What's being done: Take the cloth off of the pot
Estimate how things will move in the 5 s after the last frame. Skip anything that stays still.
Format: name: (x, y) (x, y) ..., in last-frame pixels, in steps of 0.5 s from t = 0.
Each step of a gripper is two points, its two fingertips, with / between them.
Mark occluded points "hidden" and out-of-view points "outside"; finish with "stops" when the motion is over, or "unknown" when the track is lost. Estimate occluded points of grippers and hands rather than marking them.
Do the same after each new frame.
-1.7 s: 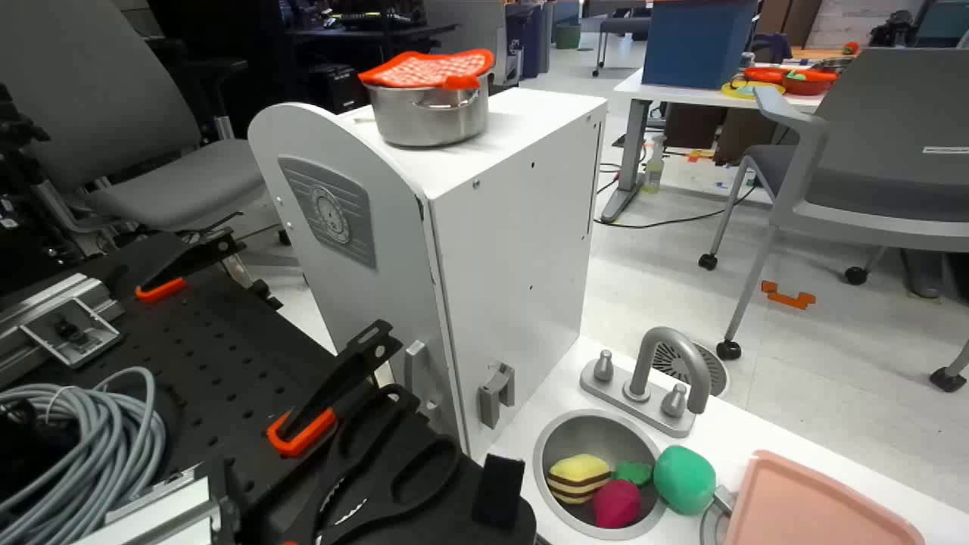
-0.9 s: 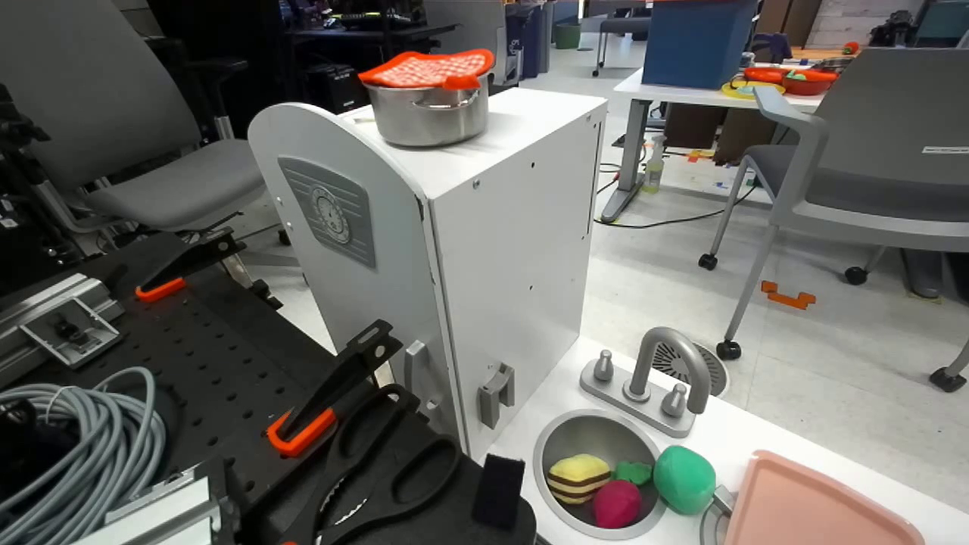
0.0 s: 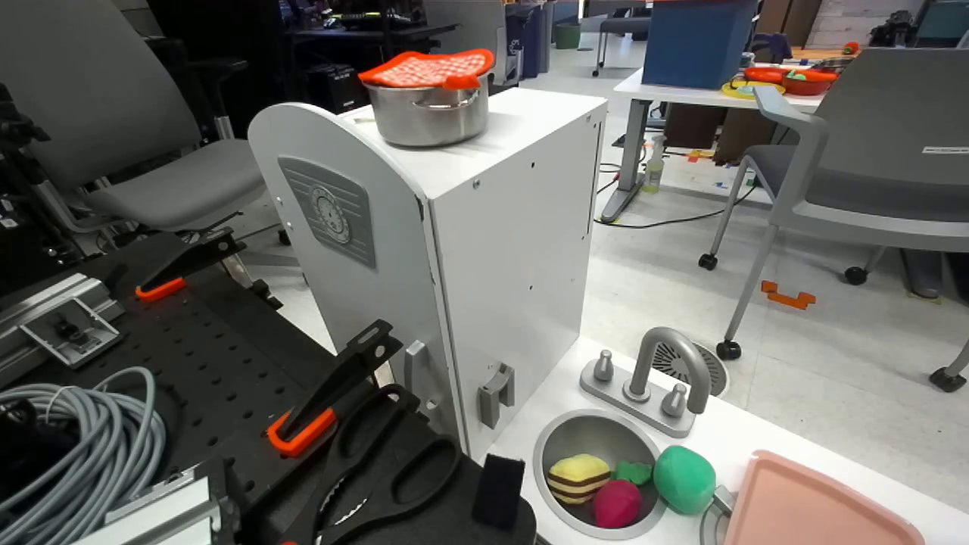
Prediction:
stainless steel pot: (428, 106) (428, 106) (428, 106) (428, 106) (428, 106) (428, 106) (428, 106) (439, 102) (450, 99) (445, 103) (445, 104)
black robot gripper: outside outside outside (495, 33)/(445, 4) (488, 83)/(429, 18) (484, 101)/(426, 40) (492, 112)/(443, 60) (492, 114)/(466, 79) (485, 109)/(476, 85) (484, 104)/(475, 82) (516, 98)/(469, 59)

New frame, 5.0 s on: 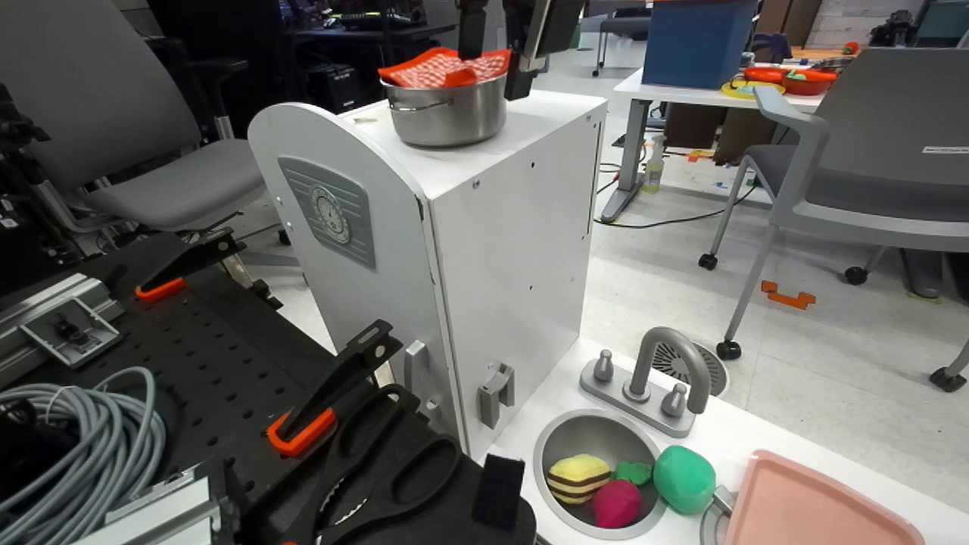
orange and white cloth pot holder: (444, 68) (444, 68) (444, 68) (445, 68) (443, 67) (441, 66) (443, 61) (441, 40) (510, 42) (573, 46) (605, 58)
black robot gripper: (516, 98)/(469, 59) (511, 85)/(452, 36) (490, 91)/(434, 35) (479, 97)/(425, 42) (468, 93)/(431, 57) (454, 85)/(442, 75) (451, 62)/(443, 56) (436, 11)/(428, 6) outside outside outside

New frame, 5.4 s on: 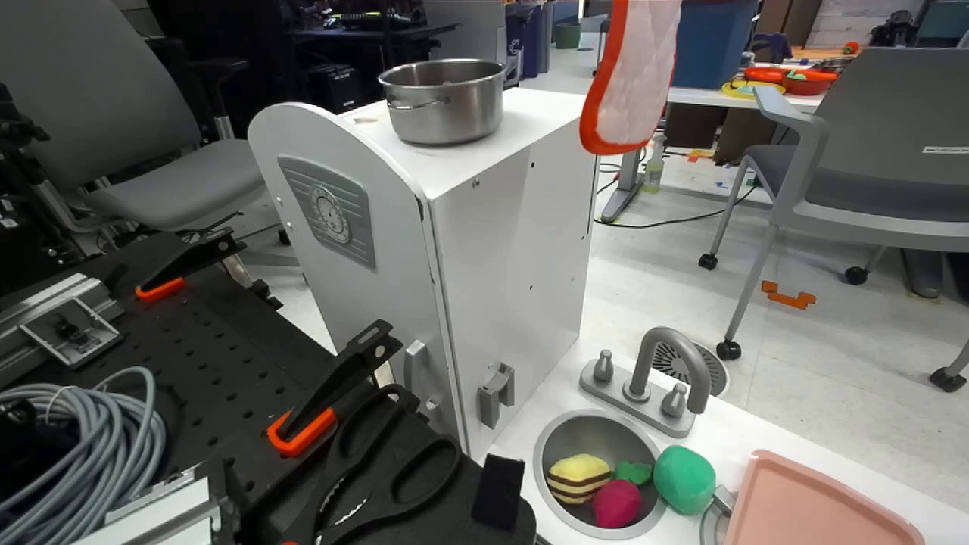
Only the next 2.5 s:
orange and white cloth pot holder: (631, 67) (610, 182) (588, 297) (580, 344) stops

